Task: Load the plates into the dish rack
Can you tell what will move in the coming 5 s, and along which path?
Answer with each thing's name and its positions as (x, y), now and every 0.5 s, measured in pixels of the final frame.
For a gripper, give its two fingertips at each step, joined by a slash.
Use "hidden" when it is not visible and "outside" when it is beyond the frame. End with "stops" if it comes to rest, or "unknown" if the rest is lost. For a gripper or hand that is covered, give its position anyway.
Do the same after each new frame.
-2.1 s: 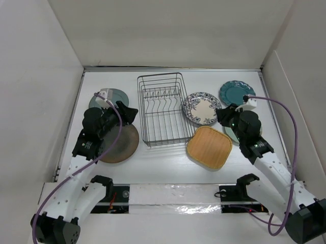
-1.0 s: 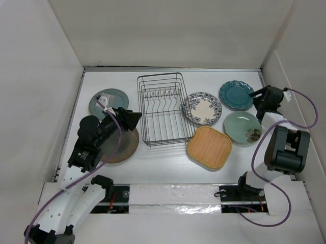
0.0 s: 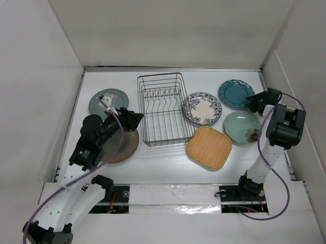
teal scalloped plate: (236, 94) (236, 80) (236, 65) (209, 65) (185, 76) (182, 83) (178, 89) stops
robot's left gripper: (134, 111)/(142, 113) (134, 111)/(142, 113) (135, 111)/(143, 113) (135, 111)/(137, 111) stops
robot's right gripper: (246, 98)/(247, 104) (248, 96)/(248, 96) (254, 75)/(254, 75) (216, 56)/(216, 56) (195, 75)/(195, 75) (189, 76)/(189, 76) (184, 84)/(184, 84) (179, 81)/(188, 80) (216, 75)/(216, 75) (216, 116)/(222, 120) (212, 114)/(218, 119)

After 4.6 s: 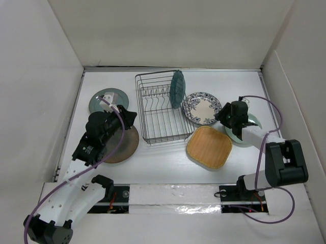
blue and white floral plate: (202, 108) (202, 106) (202, 104) (203, 72) (181, 66) hidden hidden hidden (172, 88) stops
robot's left gripper: (133, 112)/(136, 112) (133, 112)/(136, 112) (133, 112)/(136, 112) (134, 113)/(136, 113) (129, 114)/(138, 114) (131, 113)/(133, 113) (132, 114)/(134, 114) (137, 122)/(141, 122) (139, 124)/(145, 123) (137, 119)/(144, 119) (140, 119)/(146, 119)
robot's right gripper: (216, 115)/(222, 119) (212, 113)/(217, 118) (216, 111)/(216, 111) (232, 78)/(232, 78) (192, 58)/(192, 58) (185, 73)/(185, 73) (184, 71)/(184, 71) (176, 81)/(176, 81) (179, 78)/(181, 77) (178, 67)/(194, 67) (252, 129)/(252, 129)

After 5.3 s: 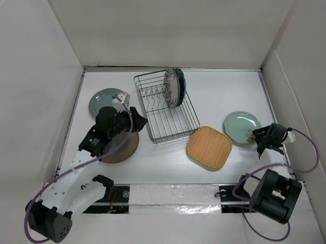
light green flower plate: (243, 127) (238, 123) (240, 119) (222, 74) (165, 58) hidden hidden hidden hidden (168, 90) (168, 90)
robot's right gripper: (256, 131)/(261, 142) (249, 130)/(250, 134) (251, 128)/(251, 128) (238, 81)/(238, 81) (181, 53)/(181, 53) (174, 63)/(174, 63) (173, 72)/(173, 72) (173, 79)/(173, 79) (165, 84)/(177, 82) (213, 99)/(213, 99) (223, 138)/(233, 148)

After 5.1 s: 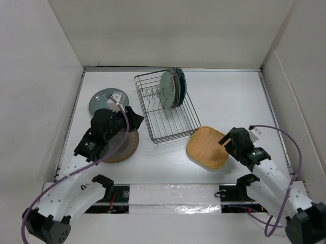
square wooden plate: (209, 147) (209, 147) (216, 142) (221, 133) (224, 126) (224, 126) (225, 125) (229, 119) (229, 105) (208, 57) (165, 67)
robot's right gripper: (221, 141)/(232, 151) (219, 137)/(219, 137) (226, 130)/(227, 131) (225, 114)/(226, 115) (228, 100)/(231, 104) (237, 132)/(243, 143) (226, 133)/(231, 142) (229, 132)/(229, 133) (249, 111)/(249, 111) (218, 61)/(218, 61) (173, 65)/(173, 65)

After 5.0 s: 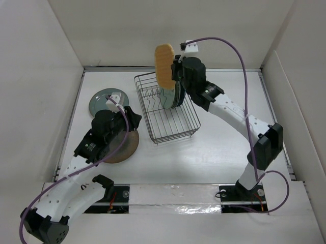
square wooden plate: (165, 67) (165, 73) (166, 87) (164, 89) stops
grey-blue round plate: (109, 104) (109, 104) (109, 104) (109, 104) (109, 104) (109, 104) (109, 104) (109, 104) (112, 101) (110, 97) (105, 94)
robot's left gripper: (134, 115)/(141, 116) (134, 115)/(141, 115) (134, 115)/(141, 116) (133, 114)/(139, 115) (129, 115)/(137, 113) (108, 105)/(113, 99) (91, 123)/(95, 113) (91, 117)/(94, 110) (97, 110)/(98, 108) (93, 97)/(93, 96) (87, 94)/(88, 92)
robot's right gripper: (173, 64)/(174, 64) (173, 64)/(174, 64) (170, 80)/(171, 80) (166, 81)/(169, 80) (166, 82)/(180, 80) (189, 112)/(189, 112) (196, 113)/(198, 112) (195, 113)/(198, 113) (196, 113)/(198, 113) (196, 113)/(198, 113) (189, 113)/(192, 112)

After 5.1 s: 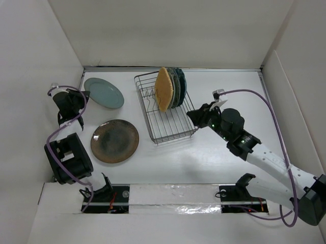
grey-blue round plate: (104, 93) (106, 84) (116, 77) (128, 84) (138, 93) (154, 87) (162, 84) (158, 89) stops
robot's left gripper: (87, 92)/(88, 91) (86, 82)/(87, 81) (92, 71)/(93, 70) (105, 76)/(105, 76) (107, 87)/(109, 85) (115, 100)/(119, 96) (125, 102)/(126, 102) (122, 104)/(130, 101) (115, 106)/(124, 102) (119, 119)/(122, 116) (131, 143)/(134, 142)
robot's right gripper: (187, 112)/(190, 111) (157, 102)/(168, 98) (145, 91)/(155, 89) (141, 91)/(146, 88) (146, 93)/(147, 93) (167, 85)/(168, 85) (167, 82)/(169, 82) (162, 88)/(164, 88) (151, 87)/(165, 85) (174, 90)/(189, 87) (191, 98)/(192, 97)

